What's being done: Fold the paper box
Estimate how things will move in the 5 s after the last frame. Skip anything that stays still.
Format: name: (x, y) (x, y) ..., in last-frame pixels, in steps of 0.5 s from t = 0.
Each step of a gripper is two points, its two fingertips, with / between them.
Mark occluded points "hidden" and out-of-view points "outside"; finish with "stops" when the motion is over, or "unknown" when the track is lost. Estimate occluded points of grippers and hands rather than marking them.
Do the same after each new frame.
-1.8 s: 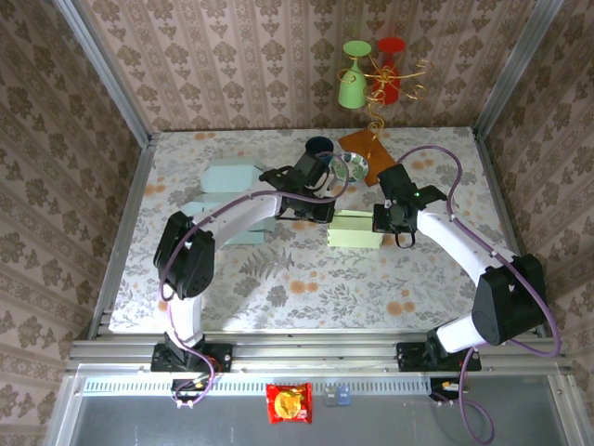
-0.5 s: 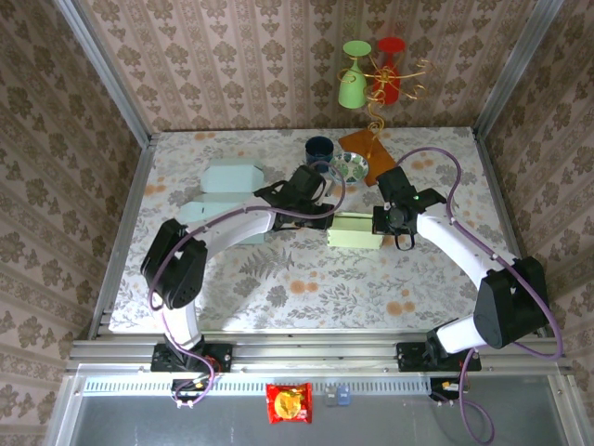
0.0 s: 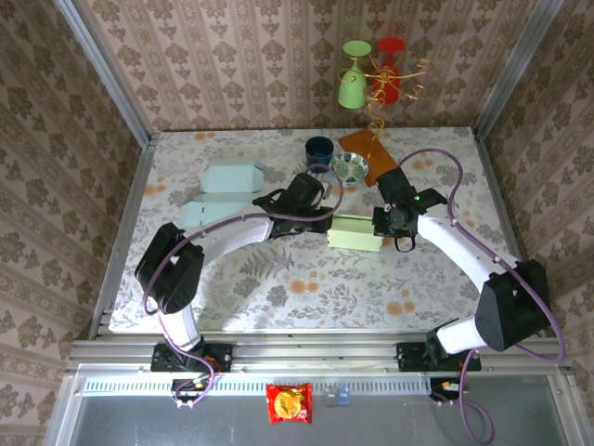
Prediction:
light green paper box: (355, 233) (355, 234) (357, 236) (359, 239) (358, 242) stops
robot's left gripper: (329, 223)/(329, 223) (327, 224)/(328, 224) (328, 225)/(328, 225) (326, 228)/(326, 228) (328, 229)/(329, 229) (330, 230)/(330, 231) (330, 231)/(330, 231) (328, 231)/(333, 232) (323, 235)/(334, 237) (320, 226)/(331, 224) (325, 236)/(335, 234)
robot's right gripper: (382, 229)/(386, 229) (374, 225)/(388, 230) (386, 212)/(393, 233) (384, 213)/(384, 238) (390, 224)/(389, 250) (385, 221)/(381, 250) (381, 228)/(379, 251) (381, 236)/(381, 253) stops

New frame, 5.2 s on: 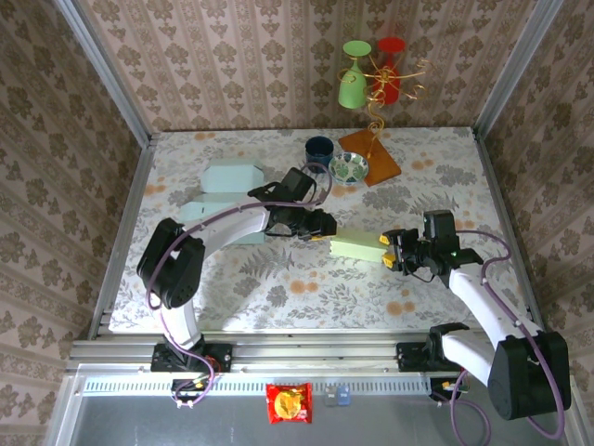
light green paper box: (359, 245) (360, 247) (362, 251) (363, 253) (368, 253) (386, 251) (392, 251) stops
light blue paper box: (229, 203) (229, 203) (229, 203) (229, 203) (229, 203) (229, 203) (229, 203) (231, 205) (253, 212) (265, 222) (269, 226)
robot's left gripper: (326, 237)/(335, 235) (328, 242)/(335, 241) (326, 259)/(333, 259) (323, 259)/(333, 258) (330, 252)/(340, 251) (361, 252)/(367, 252) (291, 211)/(300, 207) (205, 228)/(210, 224) (234, 244)/(238, 241) (266, 255)/(270, 250) (223, 233)/(229, 227)
robot's right gripper: (381, 241)/(383, 256) (382, 246)/(385, 258) (384, 256)/(388, 268) (386, 258)/(395, 272) (387, 250)/(400, 264) (389, 250)/(402, 264) (388, 245)/(402, 257) (360, 236)/(373, 247) (356, 237)/(367, 250) (338, 233)/(346, 245) (320, 223)/(328, 234)

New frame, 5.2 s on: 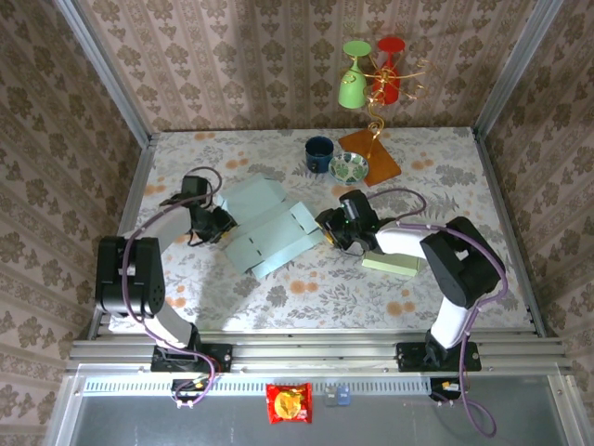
light blue paper box: (269, 226) (270, 227) (271, 222) (272, 217) (274, 214) (276, 215) (284, 214) (298, 211) (304, 210) stops
robot's left gripper: (227, 233)/(233, 228) (233, 242)/(240, 238) (236, 241)/(242, 236) (235, 237)/(244, 234) (261, 241)/(274, 251) (253, 240)/(264, 255) (263, 241)/(264, 241) (270, 226)/(270, 226) (278, 217)/(278, 217) (279, 210)/(280, 211) (279, 211)/(279, 211)
robot's right gripper: (318, 223)/(326, 234) (316, 221)/(322, 230) (314, 219)/(318, 224) (316, 221)/(317, 221) (317, 209)/(317, 209) (320, 208)/(320, 209) (322, 204)/(323, 207) (339, 186)/(347, 203) (313, 186)/(321, 206) (311, 190)/(316, 202) (312, 193)/(315, 200)

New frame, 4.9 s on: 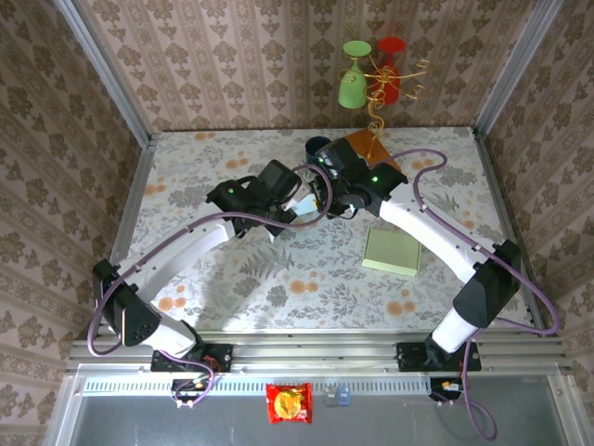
light blue paper box: (307, 208) (307, 208) (307, 217) (307, 224) (308, 229) (310, 234) (310, 234) (307, 228) (304, 222) (304, 229) (305, 241)
robot's left gripper: (279, 211)/(280, 211) (279, 210)/(280, 211) (265, 190)/(282, 200) (223, 177)/(239, 174) (232, 199)/(246, 195) (275, 214)/(287, 202) (272, 215)/(282, 199) (256, 212)/(264, 200) (266, 217)/(273, 208) (260, 222)/(272, 210) (225, 224)/(235, 215)
robot's right gripper: (312, 192)/(315, 201) (312, 195)/(314, 199) (312, 192)/(313, 193) (318, 192)/(319, 193) (298, 203)/(298, 204) (303, 195)/(304, 195) (305, 192)/(305, 192) (306, 191)/(306, 192) (307, 190)/(307, 191) (306, 191)/(306, 192) (297, 199)/(297, 200)

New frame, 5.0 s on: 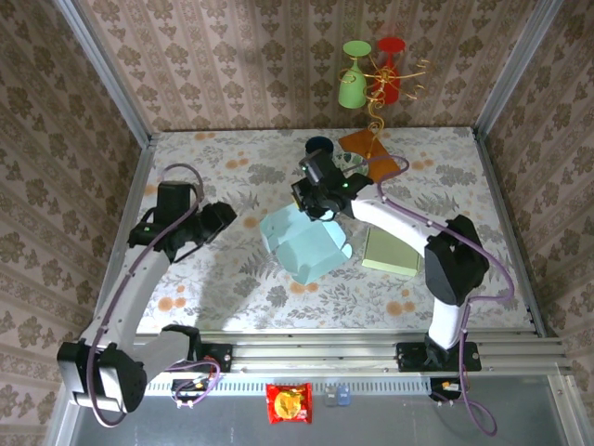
robot's left gripper: (224, 225)/(234, 216) (224, 255)/(233, 251) (236, 255)/(248, 253) (246, 251)/(258, 252) (255, 248)/(264, 251) (260, 245)/(267, 247) (265, 243)/(272, 246) (267, 239)/(275, 241) (267, 235)/(276, 236) (268, 230)/(276, 231) (271, 227)/(276, 227)
robot's right gripper: (296, 200)/(297, 200) (285, 205)/(286, 206) (282, 207)/(283, 207) (281, 206)/(282, 207) (282, 204)/(282, 205) (283, 206)/(283, 207) (286, 206)/(286, 207) (286, 206)/(287, 206) (288, 206)/(288, 207) (290, 205)/(290, 205) (292, 203)/(292, 204)

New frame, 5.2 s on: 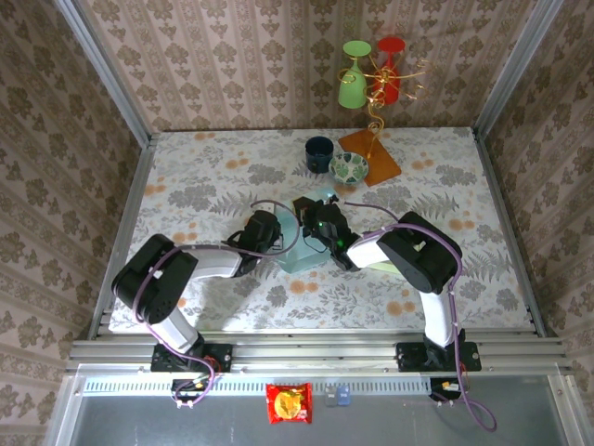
light blue paper box: (305, 230) (305, 232) (308, 220) (311, 205) (328, 204) (335, 208) (336, 210) (333, 212) (333, 215) (335, 217) (337, 220)
robot's left gripper: (271, 226)/(275, 226) (271, 224)/(272, 224) (271, 211)/(271, 211) (273, 198)/(274, 198) (294, 197)/(295, 196) (302, 203)/(303, 203) (305, 203)/(306, 203) (303, 208)/(304, 207) stops
robot's right gripper: (292, 202)/(292, 203) (286, 205)/(287, 213) (304, 184)/(307, 205) (361, 171)/(366, 187) (367, 180)/(376, 198) (378, 171)/(387, 189) (387, 174)/(397, 183) (372, 177)/(379, 181) (365, 182)/(371, 184) (357, 185)/(365, 185) (358, 190)/(365, 189)

